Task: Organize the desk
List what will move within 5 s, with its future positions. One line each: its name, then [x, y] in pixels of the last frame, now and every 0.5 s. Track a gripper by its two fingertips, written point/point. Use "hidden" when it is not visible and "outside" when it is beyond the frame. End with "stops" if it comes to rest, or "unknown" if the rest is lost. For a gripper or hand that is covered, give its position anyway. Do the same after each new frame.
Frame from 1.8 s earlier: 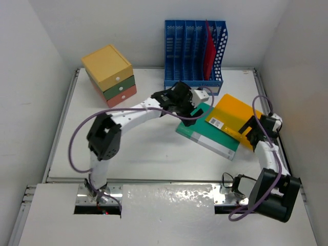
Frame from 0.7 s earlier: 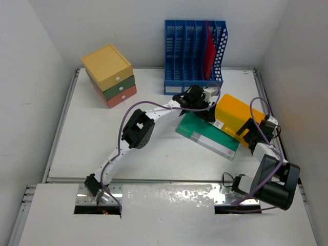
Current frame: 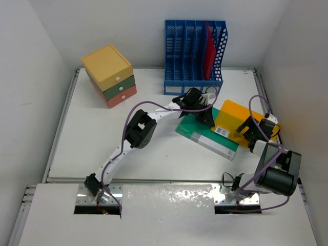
yellow folder: [245, 128] [246, 129] [246, 128] [240, 125] [237, 122] [237, 123] [236, 124] [232, 128] [227, 131] [223, 130] [221, 130]
robot's left gripper: [214, 126]/[215, 126] [214, 128]/[214, 128] [214, 127]/[214, 127] [207, 119]/[208, 119] [205, 115]/[205, 116] [205, 114]/[205, 114] [194, 111]/[204, 117] [185, 87]/[197, 97] [172, 80]/[186, 89] [136, 72]/[153, 78] [103, 74]/[123, 76]
robot's right gripper: [239, 128]/[252, 137] [237, 127]/[250, 136] [233, 129]/[251, 129] [217, 138]/[230, 127] [216, 135]/[224, 122] [227, 129]/[229, 127] [227, 130]/[229, 128] [223, 134]/[224, 132] [218, 134]/[219, 132] [215, 132]/[216, 130] [215, 132]/[216, 130]

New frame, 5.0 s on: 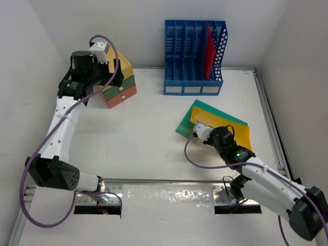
yellow folder: [221, 130] [220, 129] [217, 127] [212, 126] [204, 118] [187, 85] [206, 46] [209, 35] [204, 35] [202, 38] [200, 42]
robot's left gripper: [103, 74]/[123, 76] [98, 71]/[119, 73] [92, 69]/[113, 71] [80, 69]/[101, 69] [77, 70]/[98, 68] [73, 69]/[94, 67] [76, 69]/[96, 68] [78, 70]/[98, 69] [76, 71]/[96, 69] [76, 72]/[95, 71] [78, 73]/[97, 72]
robot's right gripper: [215, 132]/[216, 130] [215, 129]/[217, 127] [213, 124]/[214, 122] [209, 123]/[211, 120] [203, 118]/[205, 116] [191, 93]/[193, 91] [210, 43]/[214, 42] [207, 36]/[210, 36] [203, 32]/[206, 32] [200, 37]/[203, 37] [197, 46]/[200, 45]

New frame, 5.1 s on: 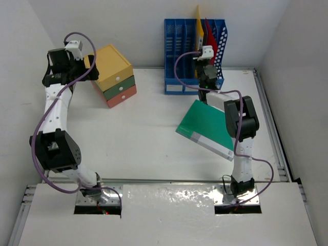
yellow folder: [199, 44] [200, 50] [202, 50] stops
green folder: [212, 129] [212, 129] [212, 129] [212, 129] [212, 129] [214, 131] [214, 129] [213, 123] [208, 117] [208, 115] [206, 112]
robot's left gripper: [79, 73]/[98, 72] [88, 73]/[106, 75] [154, 95]/[165, 107] [177, 122]/[185, 128] [178, 127]/[186, 132] [182, 132]/[185, 134] [183, 134]/[183, 134] [182, 126]/[183, 126] [177, 118]/[177, 118] [177, 116]/[177, 116] [175, 116]/[175, 116]
robot's right gripper: [196, 52]/[199, 51] [188, 63]/[204, 59] [205, 87]/[225, 83] [222, 132]/[240, 133] [219, 135]/[236, 139] [216, 136]/[232, 141] [214, 133]/[231, 138] [205, 129]/[223, 126] [188, 145]/[199, 131] [196, 137]/[201, 125] [204, 125]/[204, 124]

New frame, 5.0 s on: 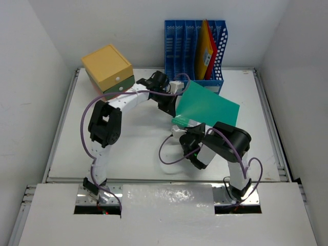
green folder: [206, 112] [201, 122] [190, 118] [175, 86] [187, 42] [194, 36] [198, 33] [189, 37] [190, 43] [190, 50] [192, 50]
robot's left gripper: [175, 116]/[175, 116] [166, 104]/[176, 113] [132, 69]/[147, 77] [101, 58]/[120, 65] [79, 62]/[99, 65] [75, 63]/[95, 66] [73, 65]/[92, 67] [74, 68]/[92, 69] [72, 68]/[91, 70] [73, 68]/[92, 70] [60, 84]/[82, 82]
robot's right gripper: [204, 125]/[204, 124] [201, 128]/[202, 127] [193, 127]/[194, 125] [186, 95]/[188, 93] [195, 50]/[198, 49] [195, 41]/[198, 41] [196, 33]/[198, 33] [189, 42]/[191, 42] [188, 56]/[190, 56] [174, 66]/[191, 60] [194, 100]/[211, 92]

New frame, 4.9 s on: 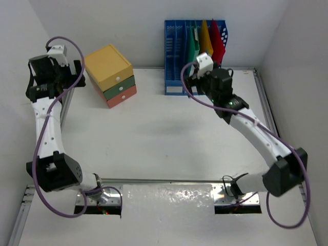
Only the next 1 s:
robot's left gripper: [63, 78]/[84, 77] [57, 110]/[79, 106] [62, 128]/[83, 124]
robot's right gripper: [187, 83]/[205, 74] [227, 139]/[245, 143] [239, 135]/[256, 143]

